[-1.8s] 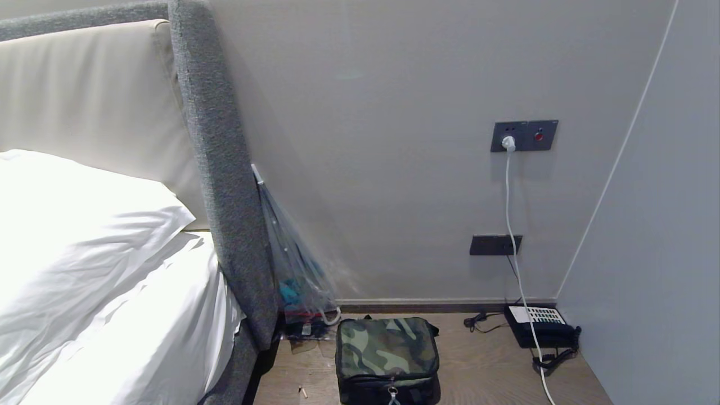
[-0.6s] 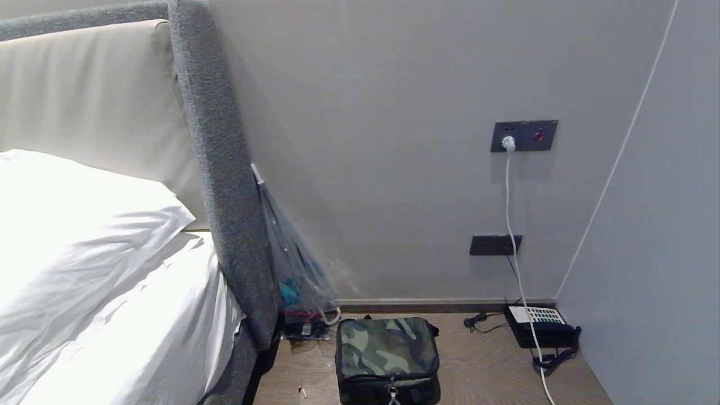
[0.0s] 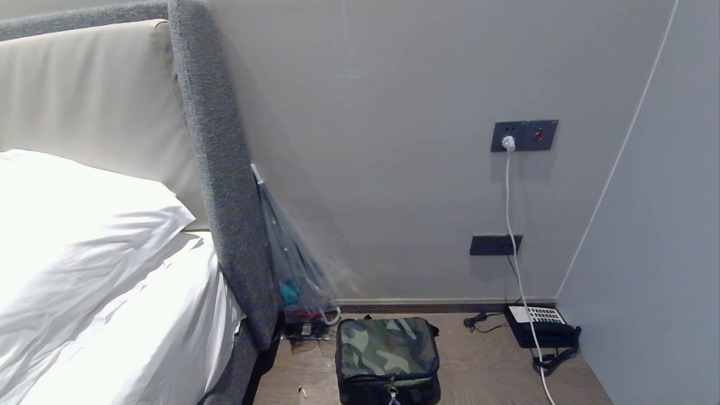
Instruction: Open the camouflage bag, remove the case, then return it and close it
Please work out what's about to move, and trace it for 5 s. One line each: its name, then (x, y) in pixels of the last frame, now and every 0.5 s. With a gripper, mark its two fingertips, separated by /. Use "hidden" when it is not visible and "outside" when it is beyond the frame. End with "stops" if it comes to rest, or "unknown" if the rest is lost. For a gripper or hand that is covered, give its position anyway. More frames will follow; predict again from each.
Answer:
camouflage bag: (387, 361) (387, 349) (387, 332) (387, 316) (387, 298) (388, 283) (389, 268) (390, 253) (391, 240) stops

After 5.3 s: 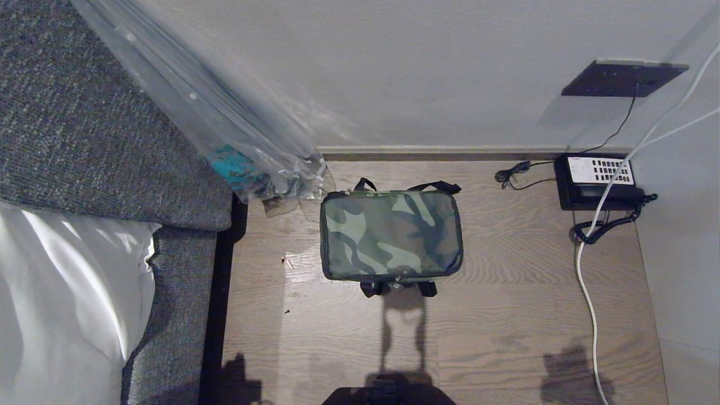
right gripper: outside (704, 343)/(705, 336) (579, 340)/(579, 334) (507, 334)/(507, 329) (456, 327)/(458, 324) (406, 321)/(409, 318) (375, 309)/(391, 295) (375, 299)/(399, 284) (378, 286)/(402, 278) (384, 284)/(390, 281) (391, 290)/(395, 287)

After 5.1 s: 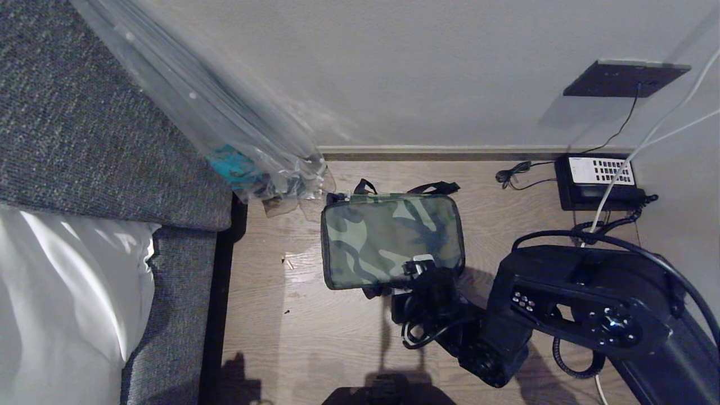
right gripper: (393, 291)/(397, 289) (405, 292)/(409, 290) (416, 290)/(420, 288) (429, 286)/(433, 283) (440, 282)/(444, 279) (444, 282)/(447, 280) (447, 281)/(450, 279) (451, 286)/(459, 277) (458, 299)/(477, 272) (452, 302)/(474, 269) (438, 294)/(461, 265)

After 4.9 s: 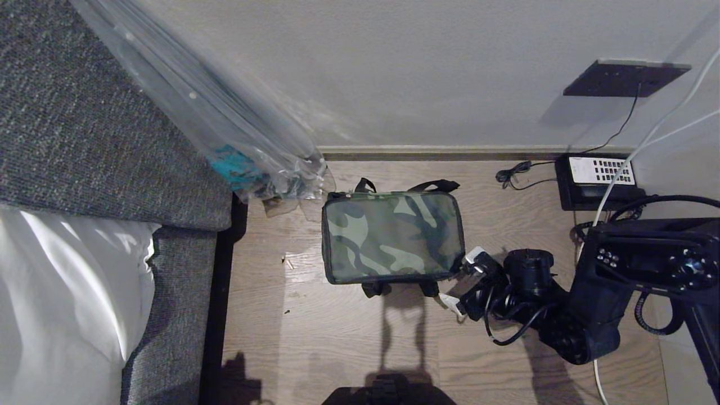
right gripper: (438, 295)/(461, 264) (440, 288)/(458, 267) (443, 281)/(454, 271) (451, 276)/(454, 273) (459, 271)/(461, 267) (466, 267)/(468, 262) (472, 264)/(474, 259) (482, 260)/(484, 256) (480, 262)/(482, 258) (459, 272)/(462, 268) (451, 286)/(452, 282)

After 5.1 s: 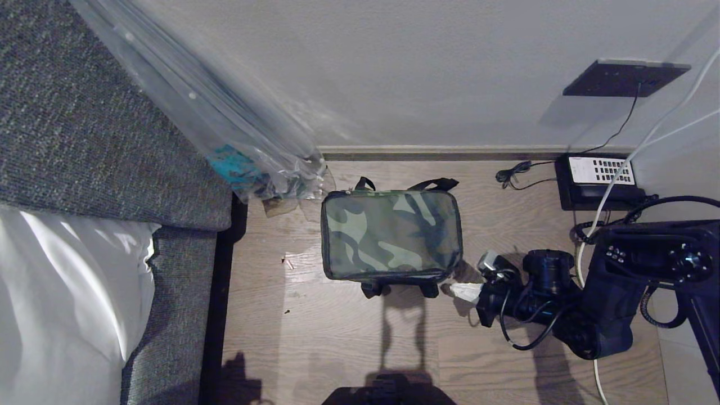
right gripper: (450, 288)/(451, 283) (444, 290)/(445, 286) (440, 286)/(441, 283) (439, 285)/(440, 281) (439, 285)/(440, 280) (439, 285)/(441, 281) (437, 293)/(443, 281) (439, 296)/(451, 273) (442, 292)/(461, 260) (442, 292)/(461, 259) (444, 282)/(456, 266)

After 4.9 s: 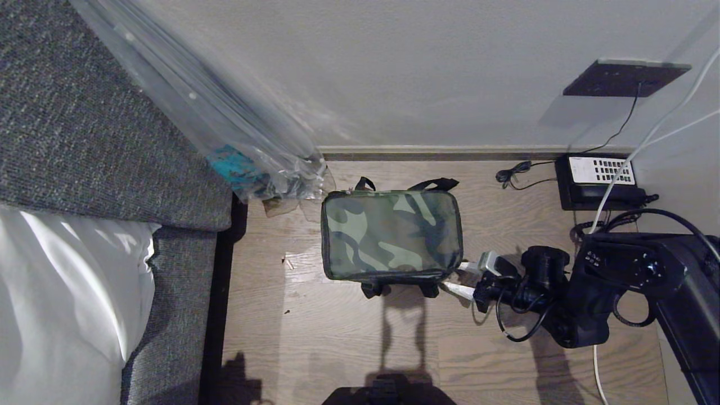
right gripper: (443, 282)/(457, 266) (447, 278)/(454, 271) (456, 272)/(459, 267) (460, 269)/(462, 265) (469, 266)/(471, 262) (477, 264)/(479, 260) (483, 264)/(485, 259) (467, 275)/(469, 271) (451, 287)/(452, 282) (446, 284)/(447, 280) (443, 282)/(444, 278)

